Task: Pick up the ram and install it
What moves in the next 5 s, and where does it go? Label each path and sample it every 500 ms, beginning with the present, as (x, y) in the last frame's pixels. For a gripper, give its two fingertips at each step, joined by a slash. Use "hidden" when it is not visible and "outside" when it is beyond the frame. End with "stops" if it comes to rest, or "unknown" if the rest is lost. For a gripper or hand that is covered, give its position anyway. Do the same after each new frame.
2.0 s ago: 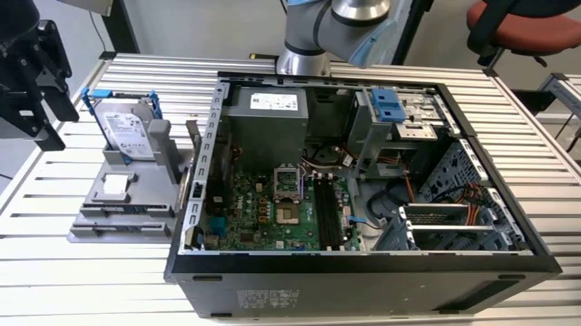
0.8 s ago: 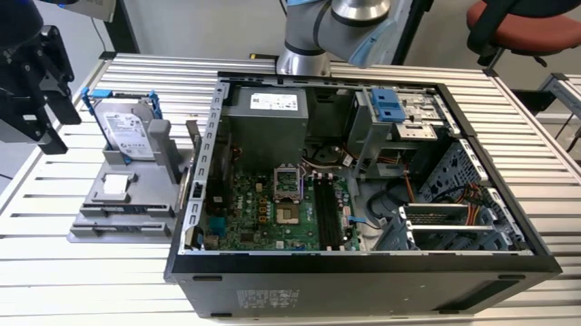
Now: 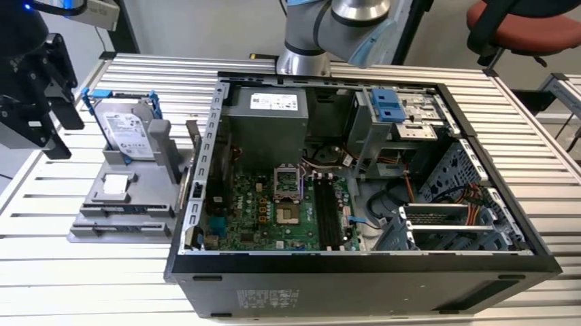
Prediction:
gripper: (75, 108)/(50, 162) (77, 112)/(52, 165) (79, 115)/(56, 168) (82, 119)/(59, 172) (84, 123)/(61, 175) (86, 126)/(63, 178) (88, 129)/(65, 181) (90, 132)/(67, 184) (92, 134)/(69, 187) (93, 137)/(71, 189) (95, 139)/(73, 191)

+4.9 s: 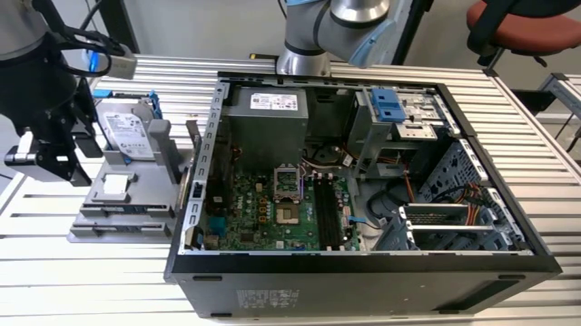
gripper: (94, 139)/(73, 191) (96, 141)/(75, 193) (98, 144)/(76, 195) (99, 146)/(78, 198) (100, 149)/(80, 200) (102, 152)/(82, 203) (103, 155)/(83, 207) (104, 159)/(85, 210) (106, 162)/(87, 213) (107, 165)/(88, 217) (108, 169)/(89, 220)

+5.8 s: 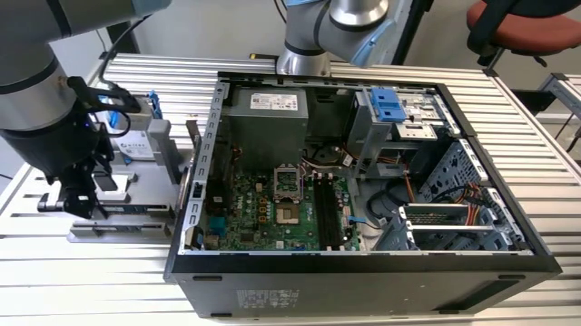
gripper: (110, 174)/(91, 226) (111, 178)/(92, 229) (114, 180)/(94, 232) (116, 184)/(98, 235) (119, 187)/(101, 237) (121, 190)/(104, 240) (123, 192)/(106, 242) (124, 195)/(107, 244) (125, 196)/(108, 245) stops

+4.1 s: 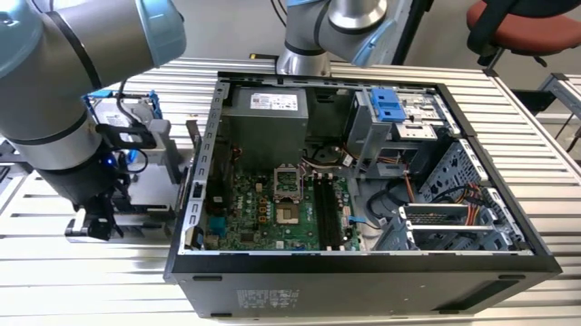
gripper: (125, 196)/(108, 246) (126, 198)/(109, 247) (126, 199)/(109, 248) (127, 202)/(110, 252) (127, 201)/(110, 250) (127, 201)/(110, 250) (122, 228)/(122, 228) stops

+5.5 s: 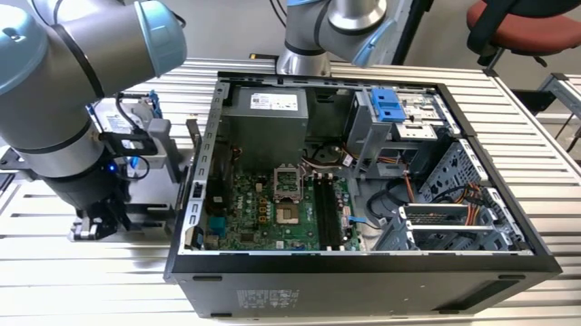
RAM stick: (120, 227) (118, 224) (117, 222) (114, 218) (112, 215) (110, 211) (107, 207) (103, 202) (100, 198) (98, 196) (96, 194)
gripper: (122, 228)/(122, 228) (120, 225)/(120, 225) (118, 222)/(118, 222) (116, 220)/(116, 220) (114, 217)/(114, 217) (111, 213)/(111, 213) (109, 209)/(109, 209) (104, 202)/(104, 202) (102, 199)/(102, 199) (100, 196)/(100, 196) (99, 195)/(99, 195)

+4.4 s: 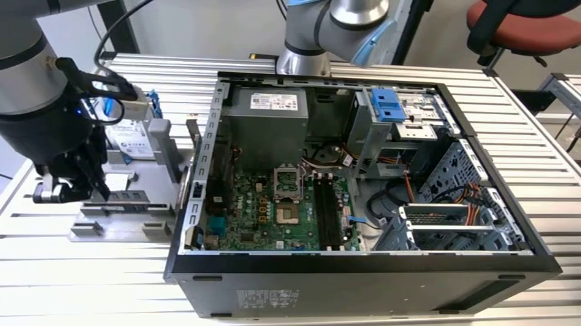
RAM stick: (98, 197) (96, 194) (94, 191) (91, 187) (88, 183) (85, 179) (82, 175) (78, 170) (74, 165) (72, 161) (70, 158)
gripper: (100, 197)/(100, 197) (99, 195)/(99, 195) (97, 192)/(97, 192) (95, 189)/(95, 189) (92, 185)/(92, 185) (89, 181)/(89, 181) (86, 176)/(86, 176) (82, 170)/(82, 170) (78, 164)/(78, 164) (75, 159)/(75, 159) (71, 154)/(71, 154)

